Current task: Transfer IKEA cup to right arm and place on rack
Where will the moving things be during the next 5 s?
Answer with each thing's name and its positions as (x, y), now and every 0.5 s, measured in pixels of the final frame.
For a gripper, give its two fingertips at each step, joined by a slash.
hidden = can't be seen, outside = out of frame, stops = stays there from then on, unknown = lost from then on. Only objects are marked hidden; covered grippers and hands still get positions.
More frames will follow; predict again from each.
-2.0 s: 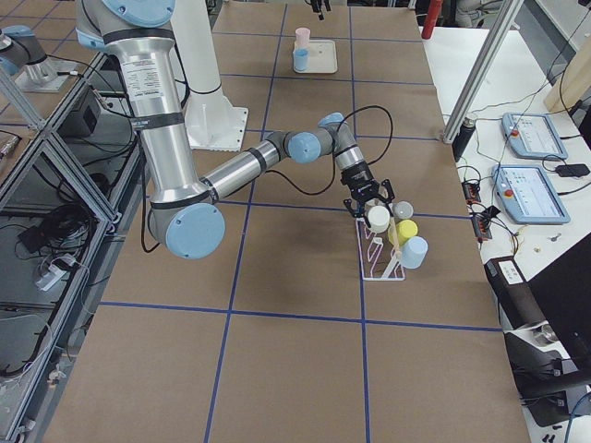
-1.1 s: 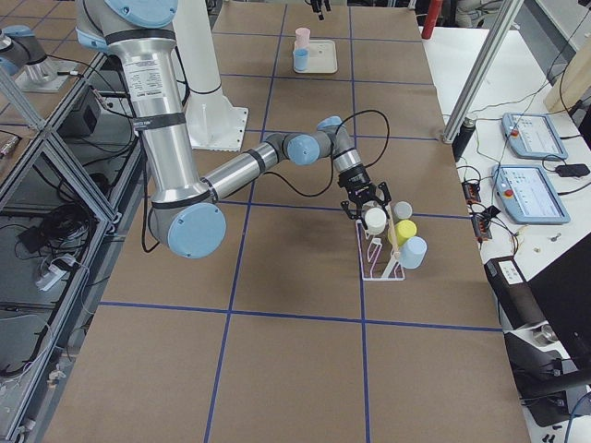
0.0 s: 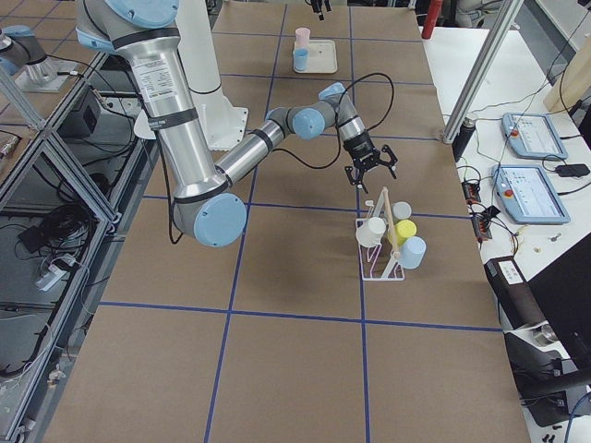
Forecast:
pink cup: (302, 38) (302, 38) hidden hidden hidden hidden hidden hidden hidden (315, 27) (314, 42)
robot's left gripper: (329, 13)/(323, 22) (328, 15)/(322, 23) (321, 13)/(315, 23) (315, 16)/(308, 26) (311, 22)/(304, 31) (308, 28)/(303, 34) (306, 32)/(306, 32) (308, 30)/(308, 31) (314, 20)/(314, 20) (319, 17)/(319, 17) (315, 30)/(314, 30)
robot's right gripper: (368, 193)/(394, 180) (345, 151)/(370, 145) (321, 111)/(341, 114) (313, 103)/(332, 108) (312, 103)/(331, 108) (312, 102)/(330, 107) (311, 101)/(330, 107) (309, 99)/(328, 104) (303, 95)/(321, 102) (295, 97)/(313, 104) (292, 100)/(309, 108)

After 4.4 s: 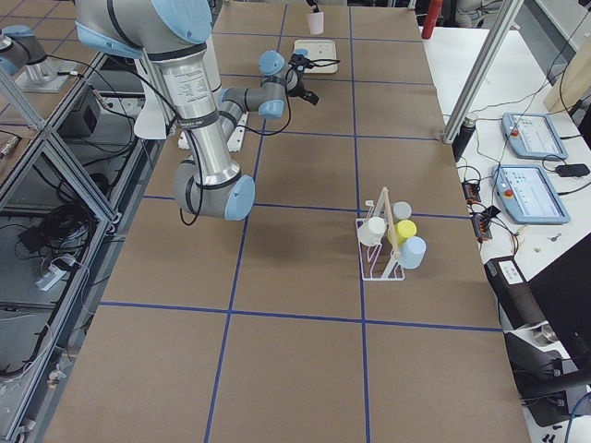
pink cup: (316, 23) (314, 38) (312, 52) (310, 67) (307, 73) (304, 77) (302, 81) (302, 81) (303, 82) (304, 84) (308, 88)
robot's left gripper: (318, 17)/(318, 17) (317, 25)/(317, 25) (310, 47)/(310, 46) (314, 66)/(314, 66) (310, 71)/(310, 71) (304, 76)/(304, 75) (303, 78)/(303, 78) (303, 80)/(303, 80) (304, 80)/(303, 80) (305, 79)/(305, 78) (317, 70)/(315, 64)
robot's right gripper: (297, 96)/(315, 103) (293, 99)/(310, 107) (292, 98)/(309, 105) (292, 93)/(309, 100) (294, 91)/(313, 96) (296, 90)/(315, 92) (295, 89)/(314, 91) (294, 89)/(313, 92) (296, 89)/(311, 91) (297, 89)/(311, 91) (300, 94)/(314, 96)

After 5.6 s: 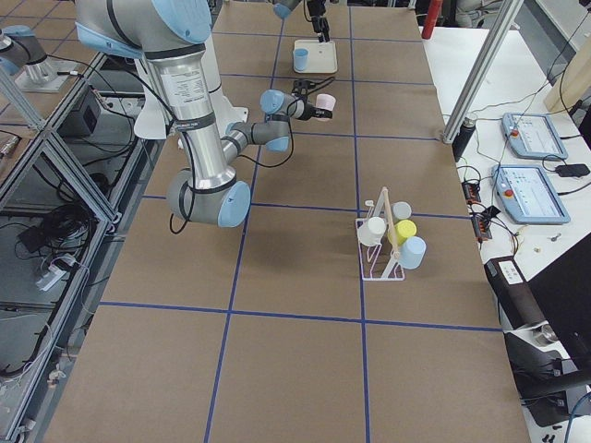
pink cup: (324, 106) (336, 120) (347, 133) (356, 152) (362, 177) (369, 188) (371, 194) (370, 200) (368, 207) (367, 211) (367, 211)
robot's left gripper: (328, 43)/(322, 44) (330, 18)/(322, 24) (332, 8)/(323, 16) stops
robot's right gripper: (319, 115)/(331, 116) (330, 123)/(344, 121) (341, 137)/(357, 129) (350, 160)/(369, 148) (357, 183)/(375, 173) (363, 194)/(382, 184) (365, 199)/(383, 188) (364, 204)/(382, 194) (362, 209)/(386, 195) (364, 196)/(387, 182) (354, 169)/(378, 156)

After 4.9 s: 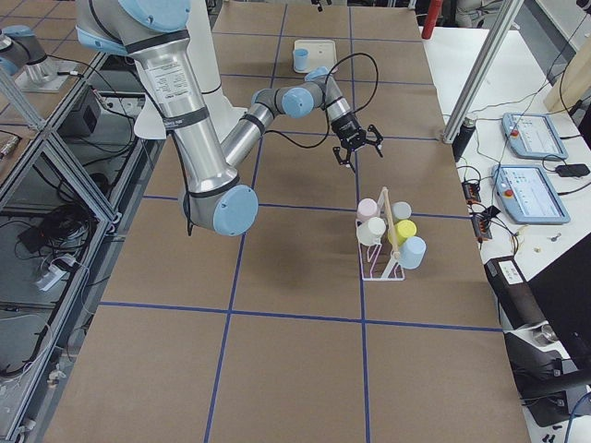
robot's left gripper: (330, 7)/(321, 13) (329, 11)/(322, 17) (323, 30)/(318, 34) (313, 42)/(309, 47) (312, 46)/(308, 52) (311, 51)/(309, 53) stops
robot's right gripper: (357, 173)/(381, 158) (341, 149)/(363, 142) (322, 119)/(341, 121) (313, 113)/(331, 117) stops

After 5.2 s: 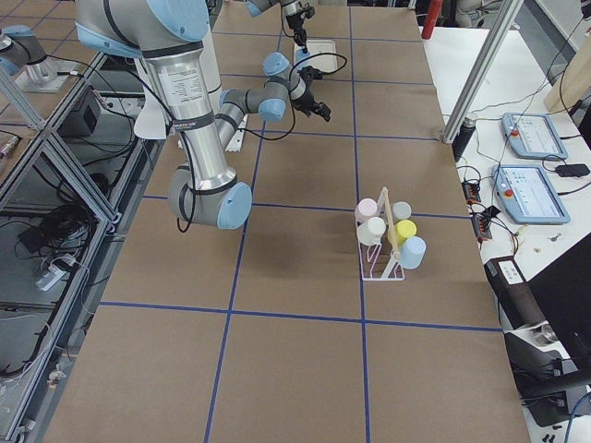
light blue cup: (302, 59) (299, 53) (300, 49) (304, 46) (300, 64) (296, 81) (295, 88) (295, 91) stops
robot's left gripper: (307, 54)/(306, 55) (305, 52)/(304, 52) (302, 39)/(302, 39) (307, 44)/(307, 44) (306, 60)/(306, 60) (298, 81)/(298, 81) (298, 85)/(298, 85) stops
robot's right gripper: (311, 116)/(328, 120) (310, 114)/(328, 118) (305, 110)/(322, 115) (293, 110)/(311, 116) (286, 106)/(304, 112) (284, 100)/(302, 106) stops

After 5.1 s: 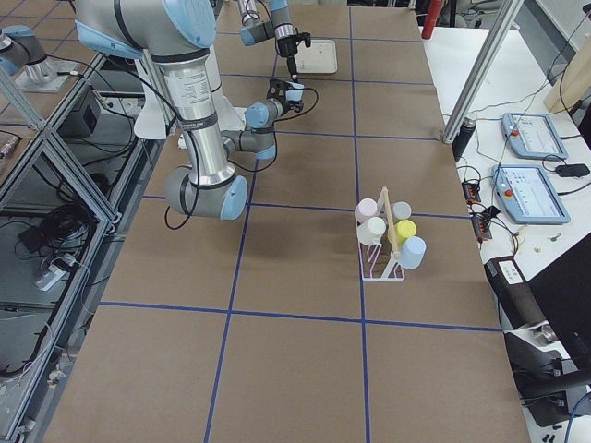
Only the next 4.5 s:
light blue cup: (294, 94) (304, 99) (317, 104) (334, 116) (352, 153) (368, 188) (375, 214) (382, 240) stops
robot's left gripper: (297, 88)/(297, 87) (304, 78)/(303, 77) (312, 57)/(308, 62) (322, 32)/(316, 40) (331, 13)/(322, 23) stops
robot's right gripper: (287, 97)/(301, 102) (292, 102)/(306, 107) (310, 113)/(323, 117) (325, 120)/(340, 121) (345, 158)/(363, 151) (367, 204)/(386, 191) (380, 243)/(400, 227) (380, 253)/(399, 237) (379, 253)/(395, 237) (376, 253)/(393, 236)

